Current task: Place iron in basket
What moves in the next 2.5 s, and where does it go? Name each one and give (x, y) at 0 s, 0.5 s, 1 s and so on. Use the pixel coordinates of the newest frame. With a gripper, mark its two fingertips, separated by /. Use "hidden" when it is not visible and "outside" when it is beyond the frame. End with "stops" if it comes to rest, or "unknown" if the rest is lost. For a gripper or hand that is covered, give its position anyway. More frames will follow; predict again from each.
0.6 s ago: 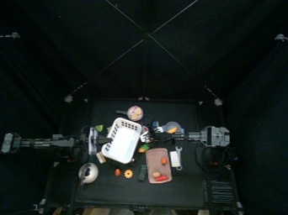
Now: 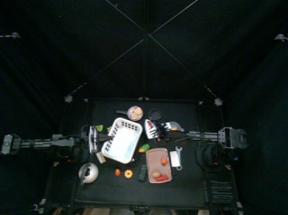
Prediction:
white and red toy iron: (151, 128) (136, 129) (132, 132) (127, 136) (126, 137) (123, 137)
left gripper: (112, 139)/(112, 137) (111, 133)/(111, 131) stops
right gripper: (149, 129)/(153, 125) (136, 131)/(140, 127) (131, 133)/(135, 129) (126, 136)/(130, 132) (125, 138)/(129, 133) (123, 140)/(128, 132)

